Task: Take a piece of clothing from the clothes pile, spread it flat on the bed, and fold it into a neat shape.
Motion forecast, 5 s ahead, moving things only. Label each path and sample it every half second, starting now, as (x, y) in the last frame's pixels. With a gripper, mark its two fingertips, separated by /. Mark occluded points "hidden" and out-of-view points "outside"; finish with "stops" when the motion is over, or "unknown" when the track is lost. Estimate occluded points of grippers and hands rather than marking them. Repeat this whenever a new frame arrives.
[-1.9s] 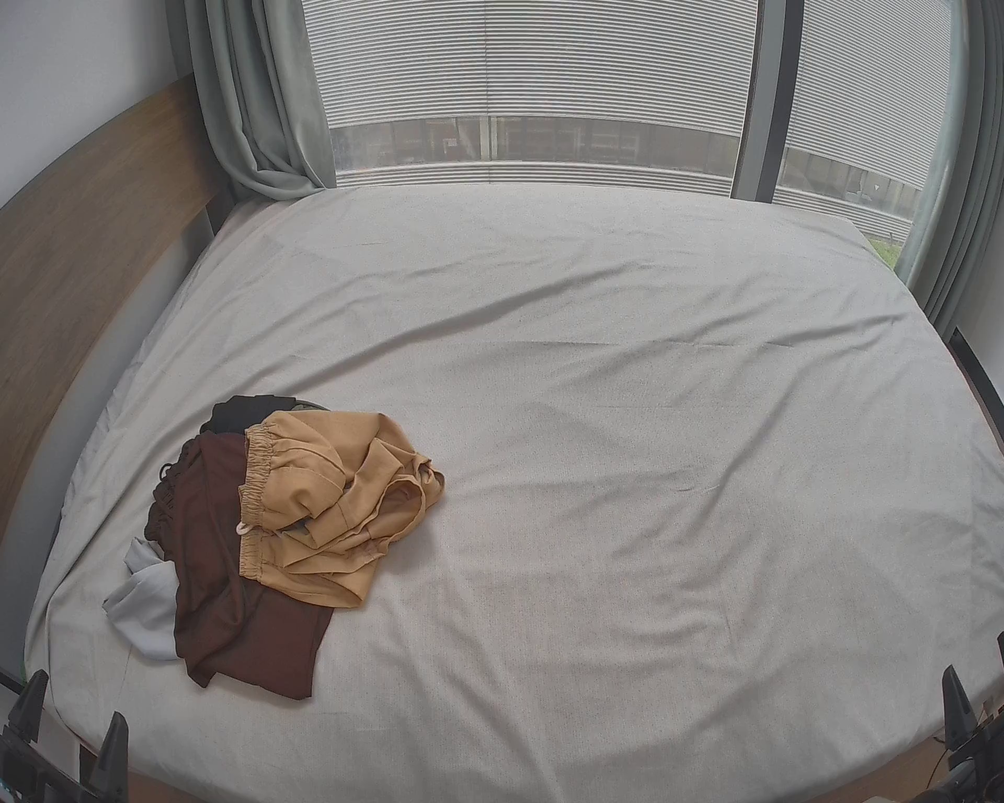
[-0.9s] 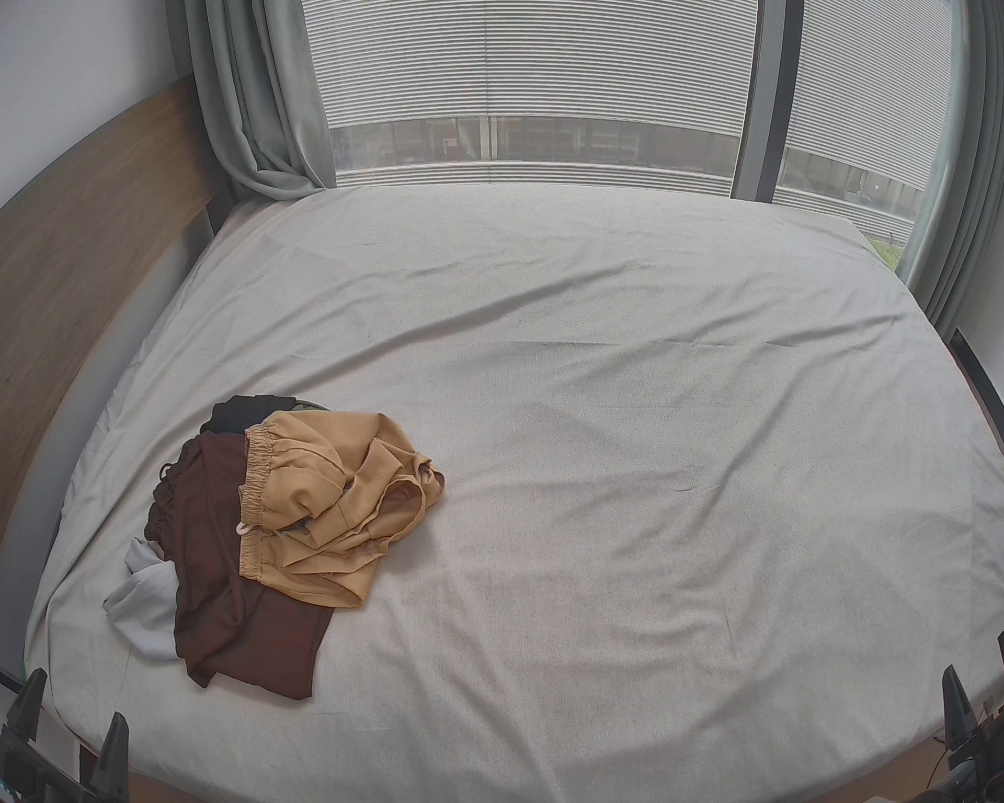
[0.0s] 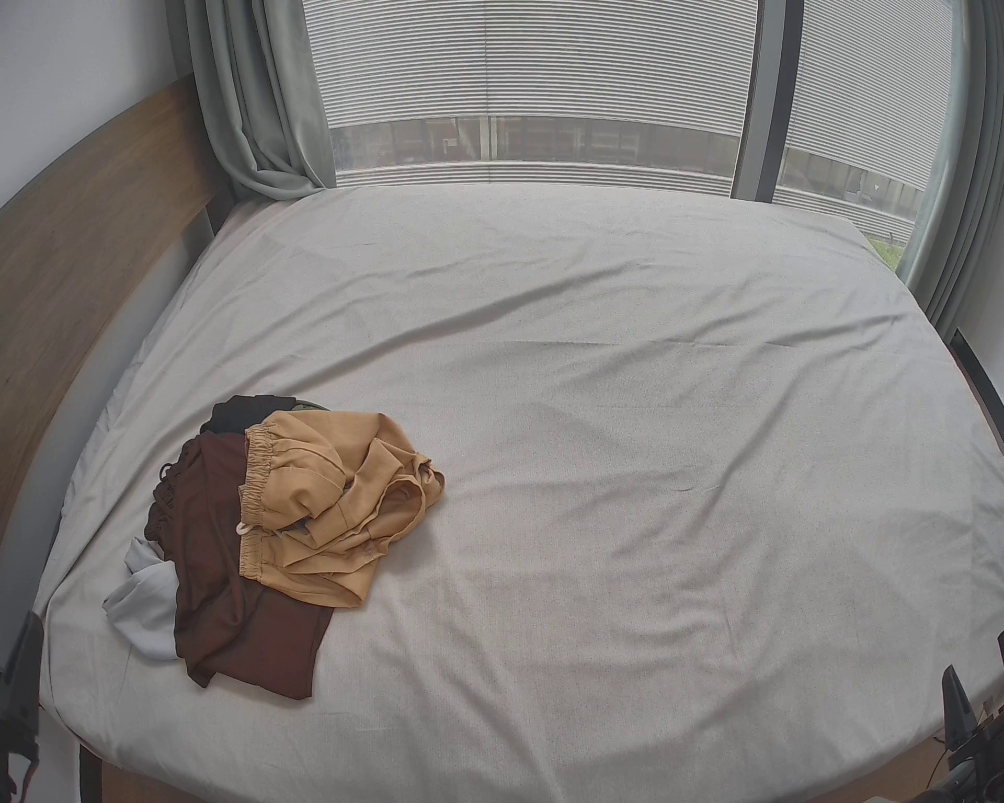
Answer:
robot's left gripper: outside/(33, 617) (25, 497)/(61, 496) (78, 463)/(121, 441) (132, 419)/(181, 390) (171, 439)/(218, 413) (184, 439)/(231, 412) (198, 445)/(241, 421) (206, 449)/(247, 430) (229, 455)/(268, 437) (252, 460)/(292, 444) (266, 466)/(306, 452)

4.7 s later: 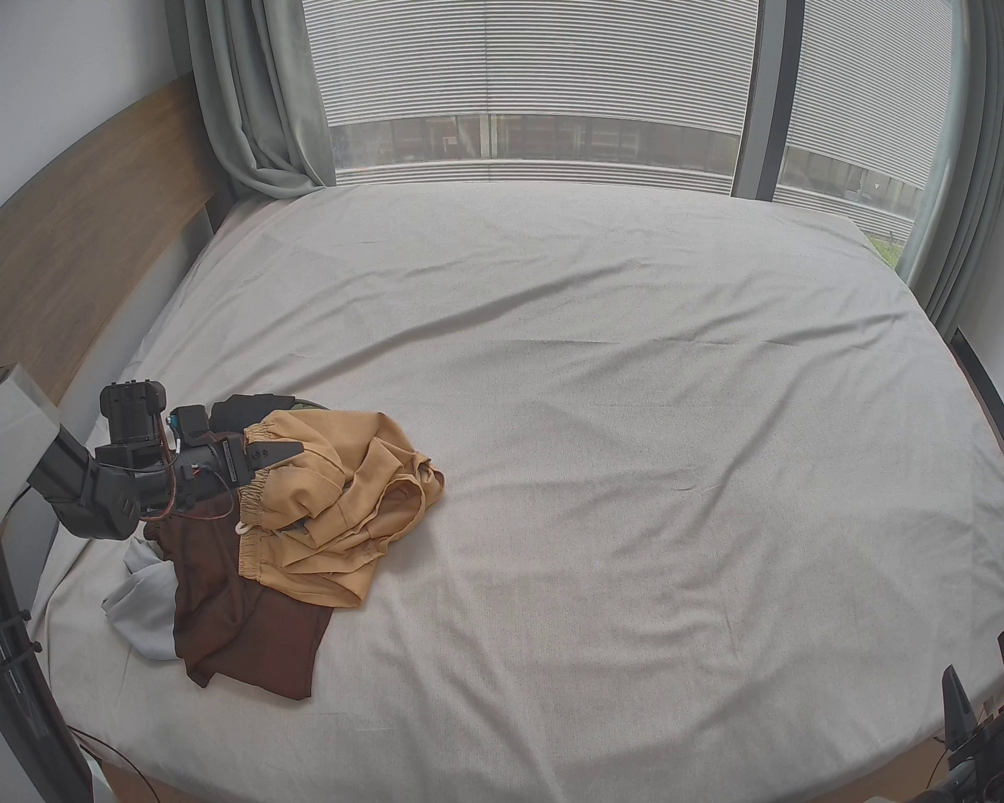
tan drawstring shorts: (334, 503) (334, 502) (334, 501) (335, 499) (338, 494) (342, 489) (359, 483) (375, 478) (408, 467) (441, 466) (480, 464)
robot's left gripper: (260, 461)/(300, 446) (268, 464)/(307, 451) (288, 460)/(290, 459) (282, 430)/(283, 428) (272, 405)/(273, 402) (289, 368)/(289, 364) (344, 338)/(344, 334) (360, 324)/(360, 319) (380, 285)/(379, 279) (443, 275)/(443, 268) (502, 277)/(502, 270)

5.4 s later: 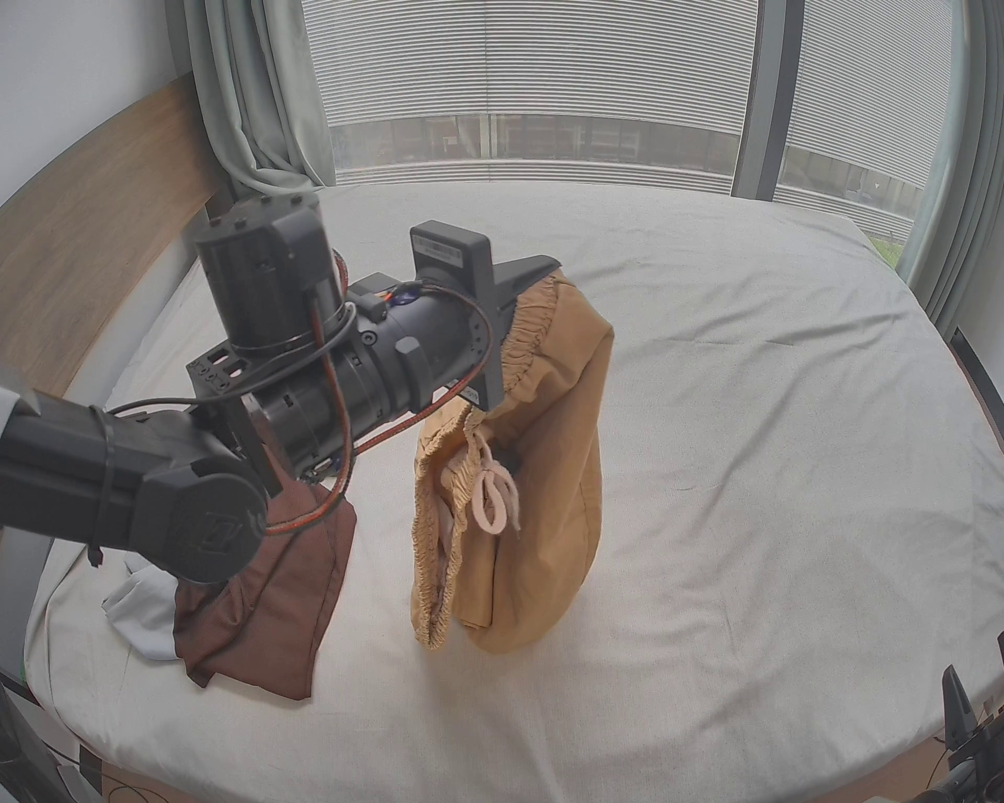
tan drawstring shorts: (513, 463) (591, 472) (671, 469) (617, 499) (563, 529) (528, 550) (522, 557) (516, 565) stops
robot's left gripper: (553, 268)/(553, 261) (657, 284)/(658, 277) (707, 234)/(707, 225) (588, 292)/(588, 285) (471, 374)/(472, 369) (371, 413)/(373, 409) (357, 451)/(360, 450) (361, 489)/(364, 488) (361, 484)/(364, 484) (353, 479)/(356, 478) (352, 477)/(355, 476)
robot's right gripper: (953, 663)/(1003, 632) (953, 663)/(1003, 632) (953, 663)/(1003, 632) (953, 663)/(1003, 632) (953, 663)/(1003, 632) (953, 663)/(1003, 632) (952, 664)/(1003, 632) (952, 663)/(1003, 631) (1002, 622)/outside outside (962, 321)/(986, 343)

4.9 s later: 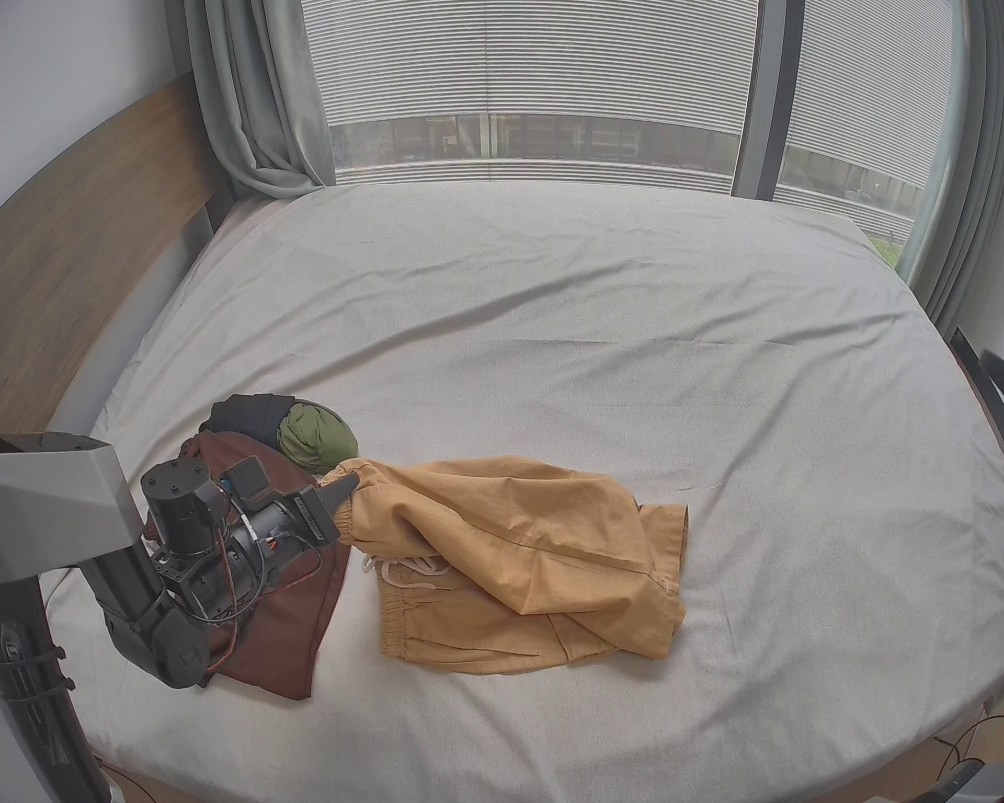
robot's right gripper: (988, 350)/outside (867, 355)/(904, 372) (802, 428)/(845, 444) (749, 458)/(791, 474) (704, 491)/(745, 510) (674, 528)/(714, 547) (649, 555)/(687, 578) (636, 564)/(672, 589) (627, 556)/(656, 587) (632, 545)/(659, 576) (639, 573)/(645, 579)

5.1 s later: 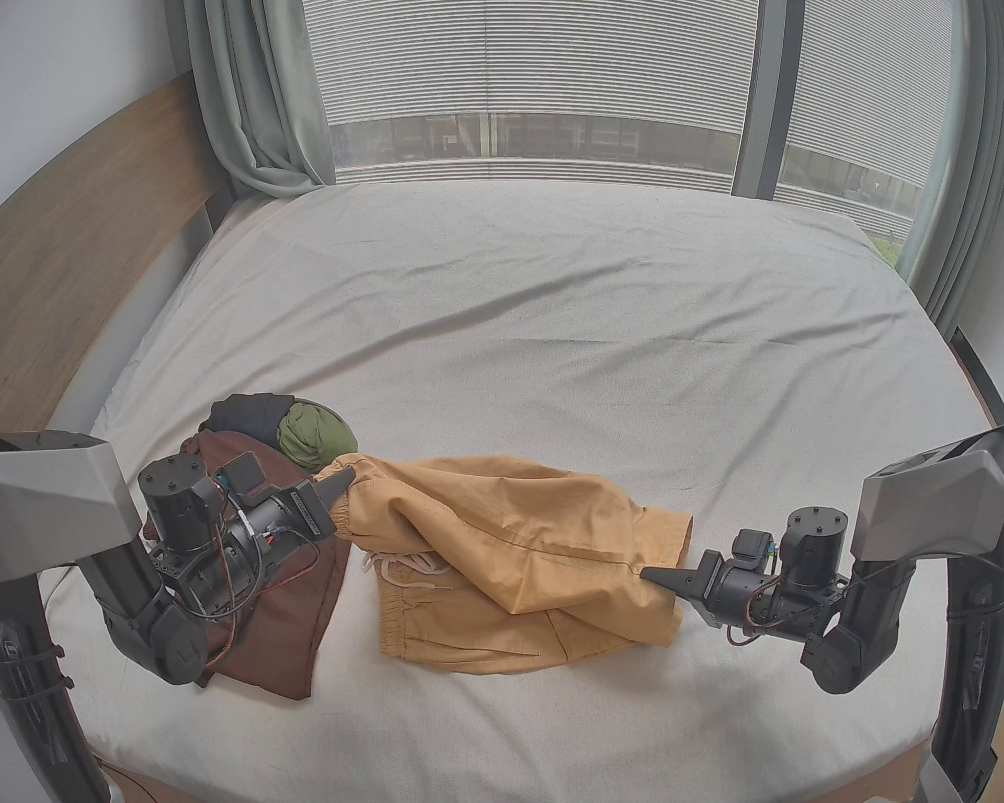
tan drawstring shorts: (513, 561) (514, 560) (514, 561) (513, 561) (513, 561) (512, 556) (509, 542) (507, 529) (517, 518) (521, 511) (524, 509)
robot's left gripper: (348, 472)/(351, 471) (346, 473)/(349, 472) (348, 474)/(350, 473) (350, 478)/(353, 477) (351, 479)/(354, 478) (350, 463)/(353, 462) (340, 430)/(343, 429) (328, 398)/(331, 397) (325, 406)/(327, 405) (321, 408)/(324, 407) (329, 434)/(331, 434)
robot's right gripper: (645, 570)/(646, 571) (668, 551)/(669, 552) (642, 543)/(665, 569) (627, 546)/(650, 570) (633, 562)/(634, 563) (644, 545)/(645, 546) (675, 494)/(676, 495) (691, 467)/(691, 468) (723, 434)/(724, 435) (741, 415)/(742, 416) (762, 396)/(762, 398)

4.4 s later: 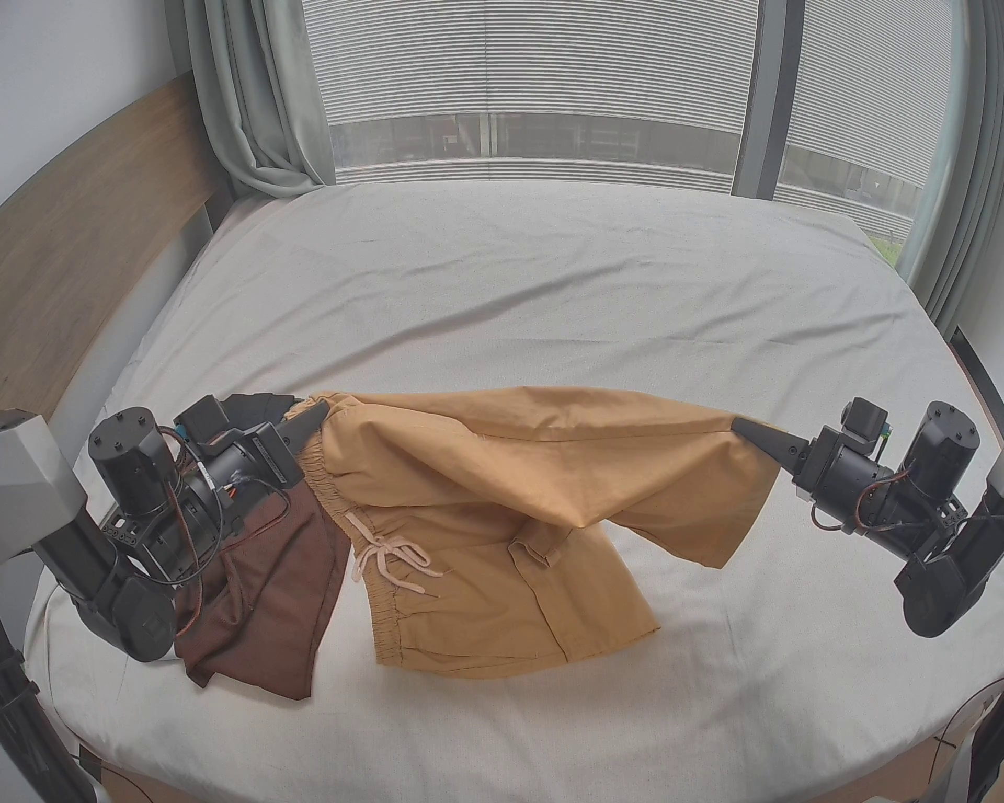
tan drawstring shorts: (521, 511) (523, 509) (525, 507) (525, 502) (529, 497) (530, 496) (528, 492) (525, 491) (523, 493) (511, 504) (506, 512)
robot's left gripper: (321, 406)/(323, 405) (328, 432)/(331, 431) (329, 432)/(332, 432) (335, 411)/(338, 410) (341, 396)/(344, 395) (345, 389)/(347, 388) (345, 378)/(348, 376) (353, 374)/(356, 372) (356, 377)/(358, 376) (345, 379)/(357, 372) (329, 388)/(375, 361)
robot's right gripper: (737, 420)/(738, 421) (760, 398)/(760, 399) (761, 399)/(762, 400) (759, 381)/(760, 382) (747, 365)/(748, 366) (732, 363)/(732, 365) (719, 352)/(721, 354) (707, 352)/(708, 353) (699, 348)/(700, 349) (694, 345)/(697, 348) (688, 342)/(709, 364)

